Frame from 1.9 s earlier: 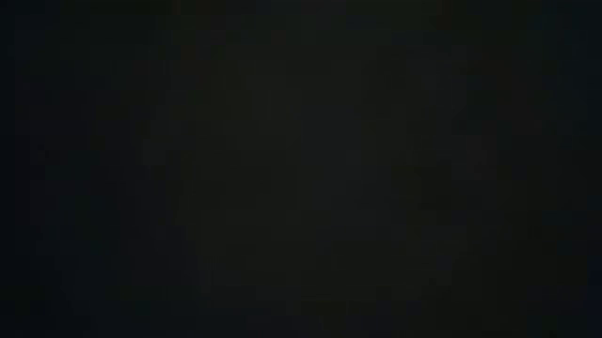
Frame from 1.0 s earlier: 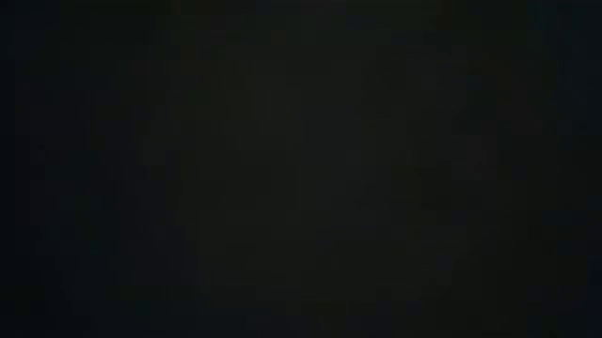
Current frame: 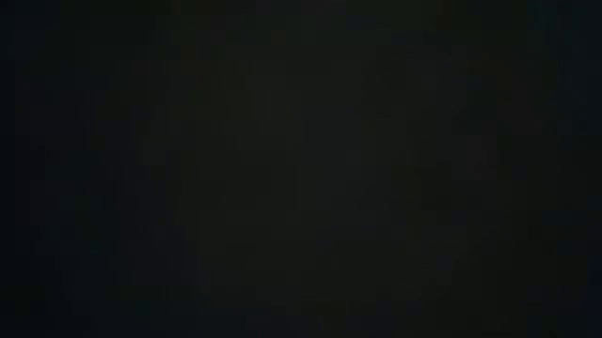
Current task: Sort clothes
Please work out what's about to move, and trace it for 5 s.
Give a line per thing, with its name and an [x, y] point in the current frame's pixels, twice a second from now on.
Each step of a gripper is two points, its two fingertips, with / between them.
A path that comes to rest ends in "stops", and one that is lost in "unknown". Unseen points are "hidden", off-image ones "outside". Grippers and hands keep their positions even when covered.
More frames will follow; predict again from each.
white garment: [301, 169] [301, 169] [301, 169] [301, 169] [301, 169] [301, 169] [301, 169] [324, 148] [438, 44] [423, 16] [352, 14]

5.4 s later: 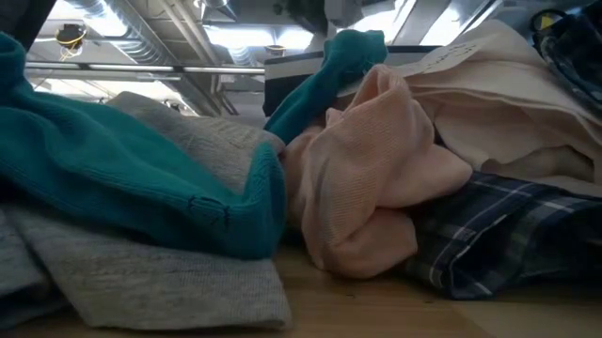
white garment: [334, 14] [318, 33] hidden hidden hidden hidden hidden hidden hidden hidden hidden
right gripper: outside outside outside [489, 70]/[522, 75] outside outside outside outside [134, 60]/[155, 58] [156, 96]/[230, 92] [177, 134]/[282, 133]

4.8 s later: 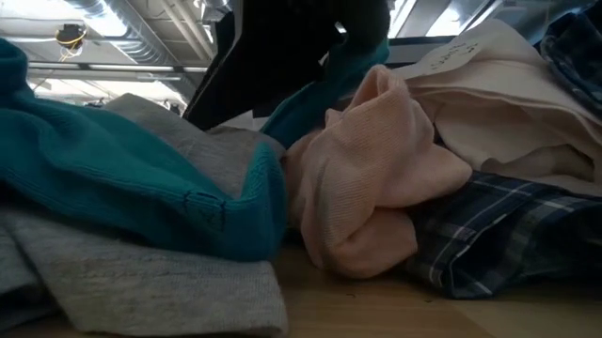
heather gray garment: [143, 224] [148, 222] [172, 175] [226, 61] [314, 38] [352, 29] [372, 32] hidden hidden hidden hidden
teal sock: [120, 171] [124, 170] [175, 154] [296, 117] [372, 138] stops
peach sock: [369, 178] [369, 179] [371, 180] [375, 183] [372, 227] stops
right gripper: [177, 131]/[306, 127] [178, 137]/[247, 141] [203, 105]/[232, 113] [263, 14]/[282, 19] outside outside [384, 14]/[400, 19] [385, 34]/[400, 26] outside outside [447, 28]/[515, 30]

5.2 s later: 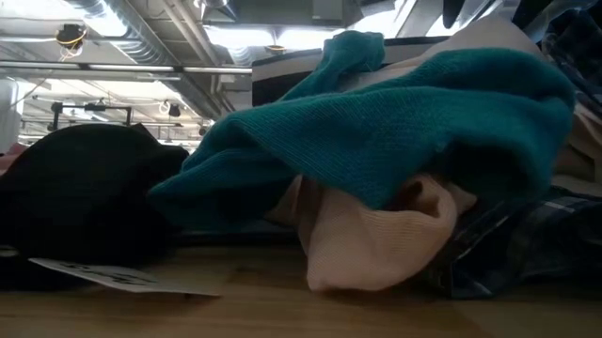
teal sock: [327, 83] [324, 81] [320, 77] [317, 73] [323, 79] [337, 92] stops
pale pink garment: [494, 113] [490, 111] [472, 88] [454, 65] [421, 48] [378, 33] [384, 23] [419, 23] hidden hidden hidden
right gripper: [447, 28]/[515, 30] [421, 54]/[494, 52] outside outside outside outside outside outside outside outside outside

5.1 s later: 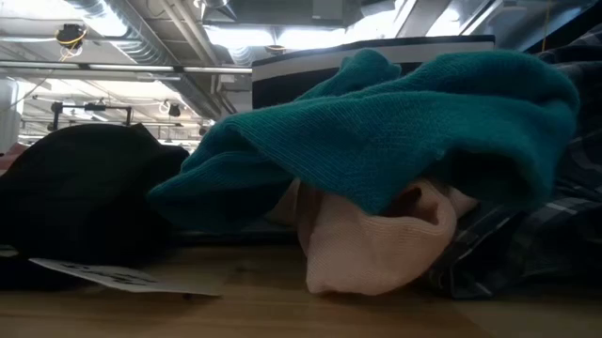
rose pink garment: [33, 178] [33, 178] [33, 178] [33, 178] [33, 178] [33, 178] [33, 178] [33, 178] [33, 182] [52, 164] [92, 117]
left gripper: outside outside outside outside outside outside outside [20, 89]/[51, 99] [17, 168]/[45, 170] [42, 151]/[64, 151] [83, 71]/[101, 71]

